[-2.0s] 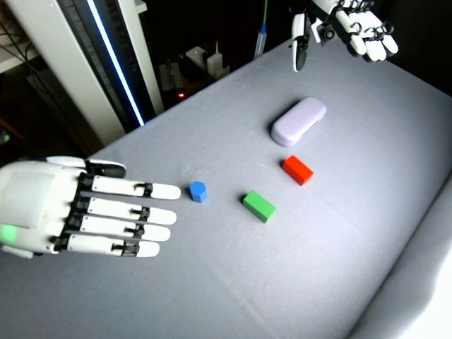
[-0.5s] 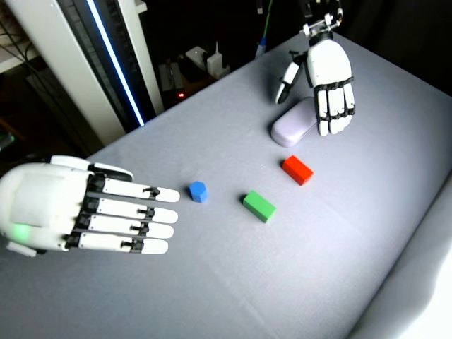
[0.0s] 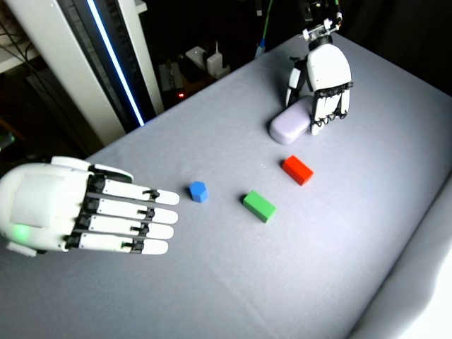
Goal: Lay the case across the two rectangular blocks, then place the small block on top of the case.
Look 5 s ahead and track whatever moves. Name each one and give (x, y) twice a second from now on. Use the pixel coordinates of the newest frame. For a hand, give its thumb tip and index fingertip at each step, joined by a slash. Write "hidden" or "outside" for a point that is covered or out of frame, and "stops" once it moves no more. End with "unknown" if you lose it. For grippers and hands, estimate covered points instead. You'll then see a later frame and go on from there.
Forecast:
lavender glasses case: (297, 119) (297, 115) (288, 143) (281, 167) (280, 174) (279, 176) (278, 178) stops
left robot hand: (132, 179)/(179, 198) (132, 179)/(179, 200) (133, 180)/(179, 201) (136, 177)/(181, 200) (138, 179)/(183, 200) (137, 179)/(182, 201) (137, 179)/(182, 201) (137, 179)/(182, 201) (137, 179)/(182, 201) (157, 180)/(203, 189) (177, 181)/(225, 178)
right robot hand: (289, 108)/(314, 134) (287, 104)/(316, 128) (284, 129)/(313, 159) (277, 151)/(303, 184) (276, 158)/(302, 192) (274, 159)/(299, 195) (274, 158)/(301, 196) (272, 154)/(302, 193) (270, 150)/(303, 191) (277, 113)/(325, 131) (283, 76)/(346, 71)

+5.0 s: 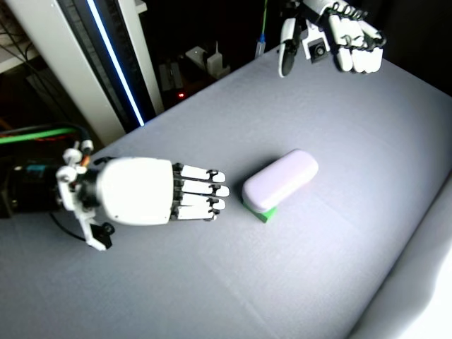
left robot hand: (177, 181)/(225, 178) (179, 184)/(218, 183) (181, 186)/(214, 187) (187, 187)/(213, 187) (190, 188)/(209, 186) (190, 189)/(208, 187) (193, 186)/(212, 184) (211, 173)/(232, 168) (234, 171)/(255, 166) (258, 168)/(278, 164) (273, 170)/(293, 166)
right robot hand: (283, 76)/(346, 71) (284, 75)/(348, 67) (283, 75)/(349, 65) (282, 75)/(347, 67) (282, 76)/(347, 68) (282, 76)/(347, 68) (281, 76)/(345, 69) (280, 77)/(342, 73) (283, 75)/(352, 70) (286, 73)/(361, 67) (289, 72)/(368, 65)

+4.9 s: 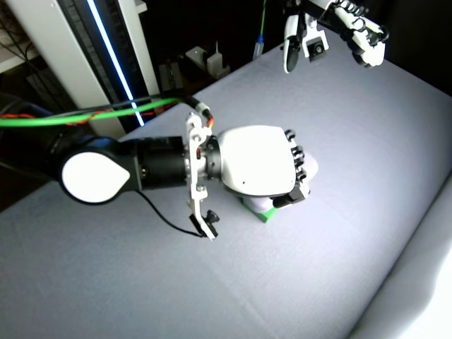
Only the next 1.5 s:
left robot hand: (273, 169)/(292, 165) (275, 174)/(294, 169) (275, 175)/(295, 171) (274, 179)/(295, 176)

